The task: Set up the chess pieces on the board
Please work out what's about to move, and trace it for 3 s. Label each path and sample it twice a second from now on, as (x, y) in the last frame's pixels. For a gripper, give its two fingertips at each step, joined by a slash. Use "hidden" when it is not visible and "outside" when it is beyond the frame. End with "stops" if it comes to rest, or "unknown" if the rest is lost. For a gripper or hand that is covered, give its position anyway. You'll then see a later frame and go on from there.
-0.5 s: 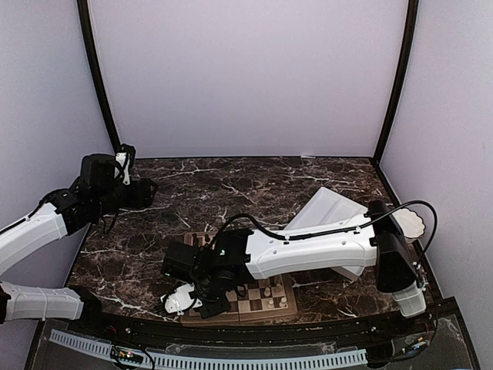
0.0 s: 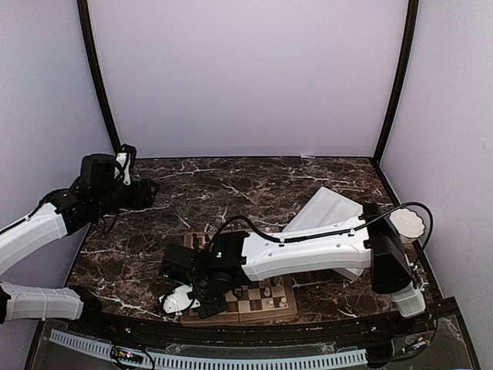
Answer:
robot's right gripper: (198, 306)/(196, 301) (199, 307)/(197, 301) (199, 308)/(196, 299) (197, 307)/(194, 301) (195, 308)/(192, 301) (198, 307)/(194, 296) (247, 189)/(250, 176)

